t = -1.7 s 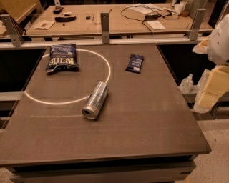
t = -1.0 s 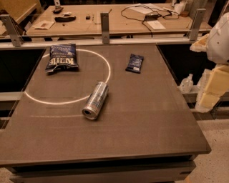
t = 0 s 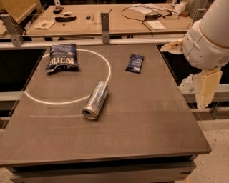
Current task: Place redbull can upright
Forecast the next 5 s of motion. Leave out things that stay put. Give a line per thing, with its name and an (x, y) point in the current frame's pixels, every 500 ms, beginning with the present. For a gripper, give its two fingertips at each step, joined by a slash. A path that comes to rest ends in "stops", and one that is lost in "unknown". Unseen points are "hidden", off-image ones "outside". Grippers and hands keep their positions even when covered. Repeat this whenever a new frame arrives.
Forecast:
robot gripper: (161, 50)/(200, 108) (153, 53)/(198, 108) (133, 57)/(187, 103) (108, 61)/(169, 96) (85, 68)/(148, 87) (78, 64)/(134, 81) (74, 70)/(127, 87) (72, 77)/(122, 95) (70, 82)/(120, 99) (73, 87)/(124, 100) (76, 96)/(123, 105)

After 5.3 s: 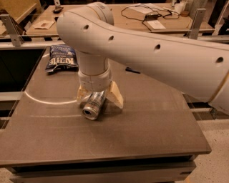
silver Red Bull can: (96, 100) (99, 99) (102, 99) (107, 96) (115, 89) (122, 83) (122, 80) (116, 80) (112, 80) (109, 83) (107, 85)
robot gripper: (78, 103)/(121, 108) (85, 100)/(119, 106) (91, 97)/(116, 104) (98, 93)/(116, 101) (106, 86)/(125, 96) (114, 80)/(131, 93) (117, 77)/(131, 93) (112, 76)/(123, 95) (109, 76)/(117, 96) (106, 78)/(111, 98) (103, 80)/(108, 99)

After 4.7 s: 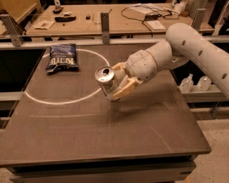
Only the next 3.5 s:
silver Red Bull can: (108, 84) (107, 86) (105, 88) (105, 89) (104, 90) (104, 90) (105, 90) (106, 89)
robot gripper: (104, 79)/(109, 99) (103, 80)/(107, 100) (101, 81)/(104, 100) (101, 82)/(103, 101) (100, 83)/(102, 102) (100, 83)/(102, 103) (101, 74)/(114, 109) (102, 65)/(126, 114)

